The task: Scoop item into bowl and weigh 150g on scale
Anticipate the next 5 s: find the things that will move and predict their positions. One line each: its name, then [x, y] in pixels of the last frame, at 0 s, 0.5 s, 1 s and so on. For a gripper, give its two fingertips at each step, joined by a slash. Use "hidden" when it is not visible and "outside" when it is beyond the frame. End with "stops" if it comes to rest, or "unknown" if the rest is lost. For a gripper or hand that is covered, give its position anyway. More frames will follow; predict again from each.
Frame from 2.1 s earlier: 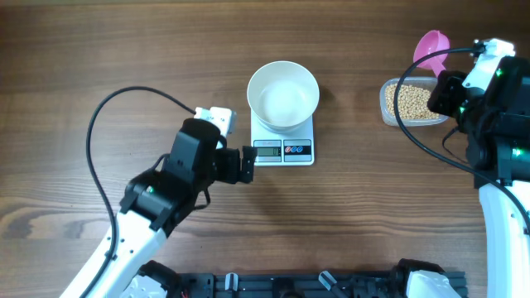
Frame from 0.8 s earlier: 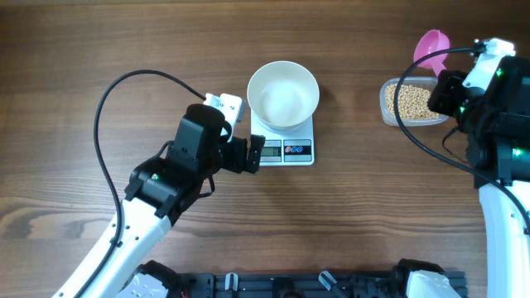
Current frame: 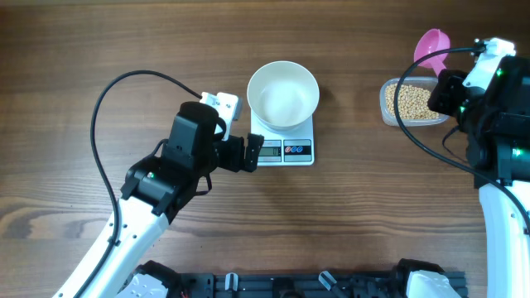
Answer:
pink plastic scoop: [434, 54] [436, 46] [436, 47] [435, 49] [435, 50] [426, 68] [417, 86] stops
robot's left gripper: [222, 127]/[262, 139] [234, 133]/[273, 148] [224, 130]/[266, 142] stops
robot's right gripper: [444, 74]/[444, 74] [446, 68]/[447, 68] [446, 68]/[447, 68] [446, 68]/[447, 68] [445, 71]/[445, 71] [435, 82]/[435, 82] [428, 99]/[429, 100] stops

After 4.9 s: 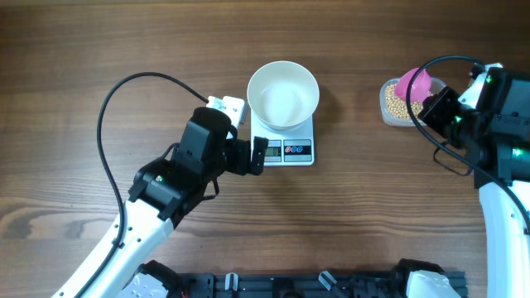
pink plastic scoop: [417, 89] [417, 89] [417, 89] [428, 80] [421, 102] [424, 95] [426, 89] [427, 84] [427, 81] [425, 83] [432, 88]
robot's right gripper: [428, 102]/[428, 102] [429, 102]/[429, 102] [429, 102]/[429, 102] [436, 96]/[436, 96] [431, 112]/[432, 112] [437, 101]/[438, 101] [435, 107]/[435, 108] [438, 99]/[438, 99] [438, 97]/[439, 97] [433, 95]/[433, 95] [445, 98]/[445, 98]

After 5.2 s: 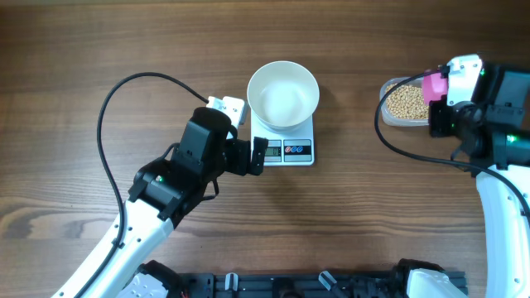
pink plastic scoop: [436, 91] [426, 95] [429, 88] [430, 88] [424, 93] [419, 98] [417, 101] stops
robot's right gripper: [444, 103]/[445, 103] [440, 107]/[441, 107] [441, 92]/[441, 92] [437, 101]/[437, 101] [425, 107]/[426, 107] [417, 109]/[417, 109] [420, 110]/[420, 110] [418, 110]/[418, 110] [423, 111]/[424, 111] [416, 113]/[416, 113] [418, 113]/[419, 114]

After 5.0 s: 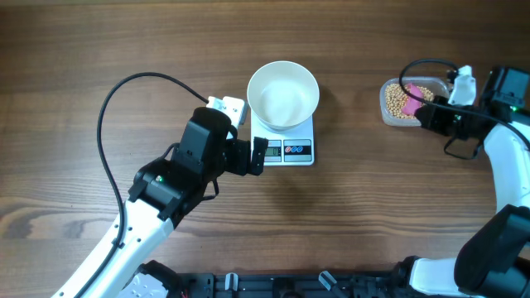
pink plastic scoop: [416, 103] [416, 103] [417, 103] [424, 100] [436, 97] [436, 94] [429, 81] [394, 67] [329, 60] [299, 65] [296, 71]
robot's right gripper: [418, 113]/[419, 114] [422, 114]/[422, 115] [425, 116]/[425, 116] [440, 115]/[441, 115] [461, 116]/[461, 116] [457, 114]/[457, 114] [459, 106]/[459, 107] [412, 92]/[412, 92] [352, 75]/[352, 75] [323, 76]/[323, 76] [321, 87]/[321, 87]

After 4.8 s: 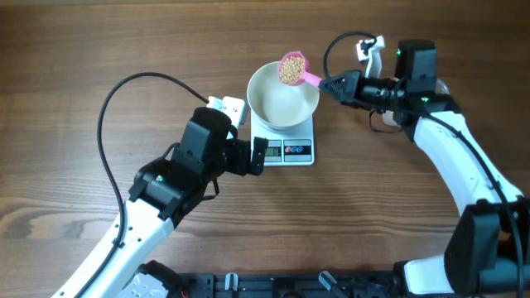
pink plastic scoop: [297, 70] [294, 75] [290, 81] [285, 81] [278, 81] [303, 76] [368, 61] [411, 64] [429, 84] [432, 91] [436, 89]
robot's right gripper: [322, 85]/[322, 85] [311, 90]/[311, 90] [310, 94]/[310, 94] [302, 96]/[302, 96] [293, 101]/[293, 101] [301, 95]/[301, 95] [389, 79]/[389, 79] [441, 81]/[441, 81] [449, 96]/[450, 96] [444, 103]/[444, 103] [449, 100]/[449, 100]

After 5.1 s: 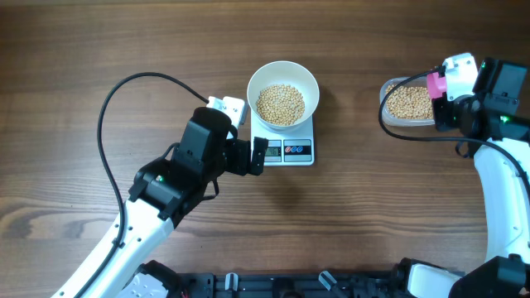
pink plastic scoop: [437, 89] [435, 93] [431, 97] [425, 97] [417, 97] [413, 98] stops
robot's right gripper: [449, 100]/[449, 100] [445, 107]/[445, 107] [442, 110]/[442, 110] [430, 111]/[431, 111] [420, 112]/[420, 111] [414, 113]/[414, 113] [410, 112]/[411, 112] [416, 111]/[416, 111] [414, 111]/[414, 111] [422, 112]/[422, 112] [426, 116]/[426, 116]

